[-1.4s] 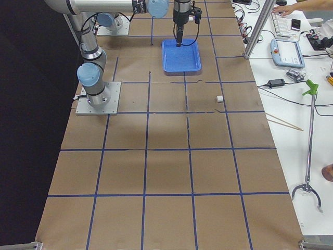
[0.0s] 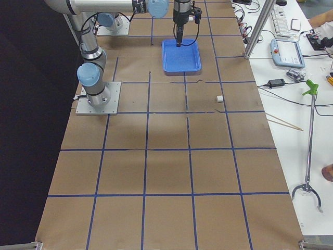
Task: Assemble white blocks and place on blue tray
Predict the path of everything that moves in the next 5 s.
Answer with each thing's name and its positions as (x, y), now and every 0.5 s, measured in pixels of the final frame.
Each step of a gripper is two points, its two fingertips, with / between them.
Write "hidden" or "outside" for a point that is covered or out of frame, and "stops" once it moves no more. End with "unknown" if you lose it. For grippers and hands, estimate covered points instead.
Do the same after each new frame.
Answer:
white block: (191, 19) hidden hidden hidden hidden hidden (190, 21) (188, 27) (185, 32) (183, 38) (181, 46)
robot's left gripper: outside outside outside/(184, 3) (187, 9)/(189, 14) (189, 15)/(190, 20) (191, 17)/(191, 22) (191, 19)/(191, 21) (193, 19)/(192, 21) (194, 28)/(190, 30) (184, 39)/(180, 39) (182, 46)/(177, 47)
robot's right gripper: (179, 37)/(178, 47) (179, 35)/(180, 46) (179, 38)/(187, 48) (184, 49)/(197, 55) (196, 60)/(212, 62) (220, 73)/(236, 70) (224, 87)/(239, 85) (220, 95)/(234, 94) (215, 96)/(229, 95) (215, 98)/(229, 97) (212, 98)/(225, 98)

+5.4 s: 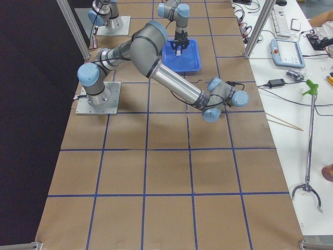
robot's left gripper: (180, 53)/(176, 53) (180, 55)/(173, 55) (183, 52)/(172, 52) (182, 29)/(171, 30) outside/(157, 0) outside outside outside outside outside outside
robot's right gripper: (213, 99)/(225, 98) (216, 99)/(222, 99) (219, 96)/(224, 96) (216, 87)/(222, 87) (202, 74)/(208, 74) (190, 66)/(195, 66) (184, 60)/(189, 60) (180, 56)/(184, 56) (177, 57)/(182, 57) (176, 57)/(181, 57) (174, 58)/(179, 58)

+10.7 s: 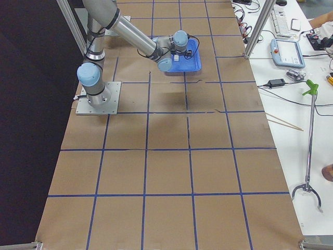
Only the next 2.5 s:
robot's right gripper: (174, 55)/(186, 57) (175, 52)/(187, 56) (177, 46)/(187, 54) (180, 35)/(185, 46) (177, 25)/(178, 37) (174, 28)/(173, 38)

